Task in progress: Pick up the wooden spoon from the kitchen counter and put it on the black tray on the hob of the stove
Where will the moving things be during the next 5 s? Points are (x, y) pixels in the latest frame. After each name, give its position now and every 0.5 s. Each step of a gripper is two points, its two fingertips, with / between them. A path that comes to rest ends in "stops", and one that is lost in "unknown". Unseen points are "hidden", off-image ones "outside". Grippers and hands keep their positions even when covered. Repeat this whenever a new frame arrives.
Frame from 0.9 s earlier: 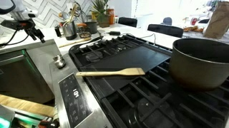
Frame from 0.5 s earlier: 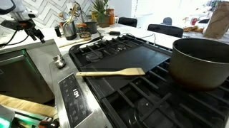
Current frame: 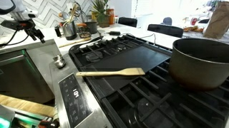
gripper: (44, 43)/(36, 40) (44, 43)/(36, 40) (44, 43)/(36, 40) (44, 43)/(36, 40) (44, 43)/(36, 40) (46, 40)/(39, 38) (55, 39)/(50, 35) (60, 42)/(57, 38) (64, 44)/(60, 41) (65, 46)/(62, 42) (66, 47)/(64, 45)

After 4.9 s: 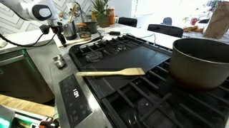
wooden spoon: (76, 42) (76, 42) (77, 39) (78, 33) (87, 30) (103, 38) (113, 50) (116, 62) (118, 66) stops
gripper: (66, 47)/(64, 45) (66, 46)/(64, 45) (66, 44)/(65, 43) (65, 38)/(64, 37) (71, 35)/(72, 34) (78, 44)/(80, 42) (87, 55)/(89, 53) (93, 66)/(94, 63) (95, 68)/(97, 63) (88, 49)/(88, 44) (65, 34)/(61, 33)

